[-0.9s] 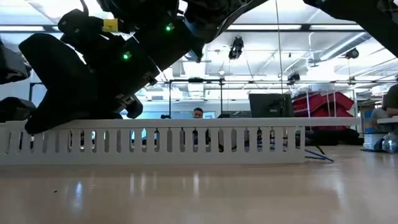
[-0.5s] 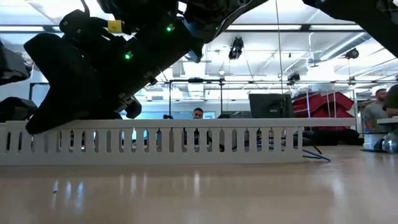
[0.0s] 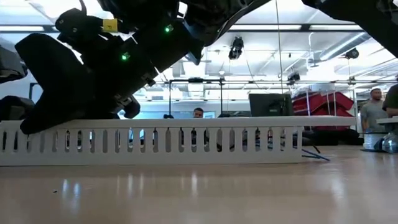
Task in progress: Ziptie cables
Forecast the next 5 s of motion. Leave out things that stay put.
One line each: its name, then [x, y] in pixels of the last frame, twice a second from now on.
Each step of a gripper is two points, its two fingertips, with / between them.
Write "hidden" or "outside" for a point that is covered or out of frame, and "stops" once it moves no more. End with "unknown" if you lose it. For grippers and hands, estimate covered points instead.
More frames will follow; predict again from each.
gray slotted cable duct: [149, 146] [152, 144] [156, 142] [162, 140] [163, 140] [165, 143] [165, 136] [160, 141] [162, 144] stops
long gray duct cover: [176, 123] [173, 121] [170, 119] [167, 117] [165, 118] [167, 121] [166, 115] [161, 120] [163, 123] stops
blue and black cable bundle: [177, 150] [182, 148] [187, 146] [194, 143] [193, 146] [197, 148] [197, 140] [192, 146] [194, 149] stops
left gripper: [0, 159]/[15, 153] [3, 161]/[20, 154] [5, 162]/[24, 156] [14, 163]/[32, 157] [17, 155]/[41, 151] [1, 162]/[35, 162] [2, 162]/[35, 164] [0, 162]/[35, 164] [2, 165]/[34, 162] stops
right gripper: [24, 132]/[63, 131] [19, 131]/[59, 130] [14, 130]/[54, 128] [11, 129]/[50, 128] [6, 120]/[45, 121] [12, 127]/[50, 127] [7, 126]/[46, 125] [1, 125]/[40, 125] [5, 130]/[44, 129] [3, 131]/[42, 130] [2, 130]/[41, 130]

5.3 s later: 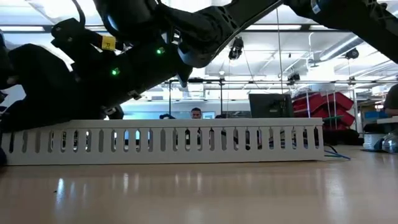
left gripper: [4, 164]/[34, 161] [1, 155]/[18, 152] [0, 78]/[5, 67] [67, 48]/[68, 39] [151, 34]/[148, 30] [117, 45]/[114, 42] [106, 43]/[103, 40] [104, 46]/[102, 43] [105, 51]/[103, 48] [108, 62]/[106, 59] [110, 70]/[107, 67]
right gripper: [1, 130]/[40, 129] [0, 93]/[44, 93] [86, 39]/[107, 47] [183, 33]/[193, 36] [277, 39]/[280, 35] [319, 26]/[323, 23] [328, 16]/[332, 15] [331, 17]/[335, 15] [327, 26]/[331, 24] stops

